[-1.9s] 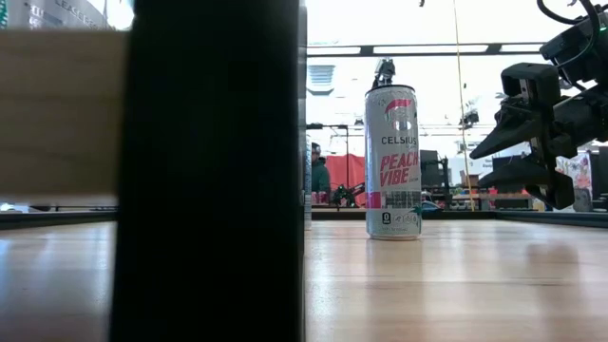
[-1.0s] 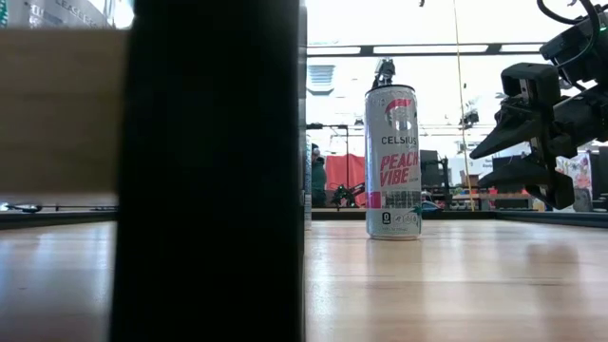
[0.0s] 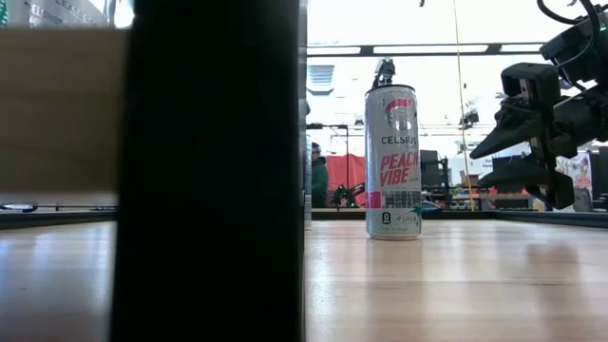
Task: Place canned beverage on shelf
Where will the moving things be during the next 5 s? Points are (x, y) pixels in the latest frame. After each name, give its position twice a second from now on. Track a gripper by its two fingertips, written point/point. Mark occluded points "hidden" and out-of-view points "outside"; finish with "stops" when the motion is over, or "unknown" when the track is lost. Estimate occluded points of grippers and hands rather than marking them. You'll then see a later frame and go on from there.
left gripper: outside outside (310, 163)/(274, 163) (302, 152)/(264, 152) (288, 134)/(248, 134) (272, 111)/(230, 111) outside outside outside outside outside

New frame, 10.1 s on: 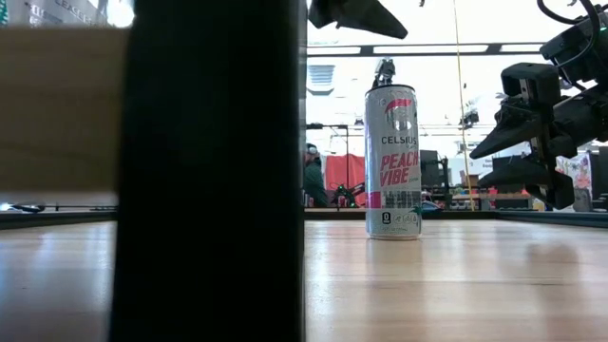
white and pink Celsius can: (392, 162) (392, 162) (392, 162) (392, 162) (392, 162) (394, 161) (377, 150) hidden hidden hidden hidden
left gripper: (406, 35)/(432, 0) (387, 50)/(424, 9) (375, 62)/(405, 21) (384, 86)/(409, 52) (392, 107)/(414, 87) (397, 110)/(414, 98) (380, 102)/(395, 91) (312, 80)/(323, 67) (249, 62)/(256, 47) (229, 55)/(234, 40) (226, 50)/(232, 34)

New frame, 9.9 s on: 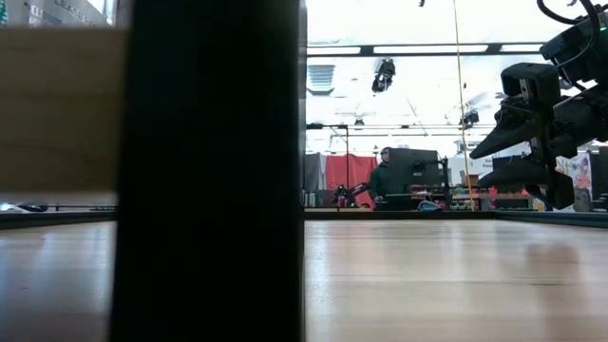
white and pink Celsius can: (148, 11) (146, 17) (145, 24) (145, 32) stops

